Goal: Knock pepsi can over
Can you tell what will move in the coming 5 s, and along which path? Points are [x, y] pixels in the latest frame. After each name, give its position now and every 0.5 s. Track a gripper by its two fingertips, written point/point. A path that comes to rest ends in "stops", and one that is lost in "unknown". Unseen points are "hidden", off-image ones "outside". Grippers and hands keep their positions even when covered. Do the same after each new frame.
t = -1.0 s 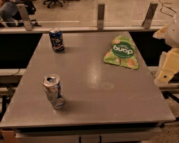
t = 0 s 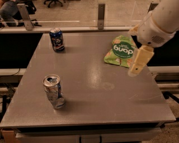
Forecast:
blue pepsi can: [57, 40] [57, 40] [57, 40] [57, 40] [57, 40] [57, 40] [57, 40] [57, 40] [57, 40] [59, 38] [62, 36]
robot gripper: [131, 74]/[129, 33] [109, 67]/[110, 29] [98, 62]/[101, 25] [95, 62]/[99, 25] [83, 59]/[90, 26] [70, 56]/[80, 28] [60, 54]/[72, 30] [54, 53]/[66, 31] [48, 50]/[59, 33] [52, 46]/[60, 32] [55, 42]/[61, 32]

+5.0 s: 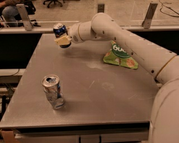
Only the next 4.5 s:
blue pepsi can: [62, 36] [66, 33] [70, 37] [73, 43] [73, 48] [72, 53] [69, 57] [67, 59] stops
robot gripper: [55, 42]/[61, 32] [61, 41]/[64, 30] [67, 46]/[68, 35] [73, 53]/[73, 41] [74, 58]/[74, 46] [75, 63]/[74, 50] [76, 68]/[72, 48] [79, 69]/[73, 42] [84, 64]/[81, 32] [98, 51]/[104, 14]

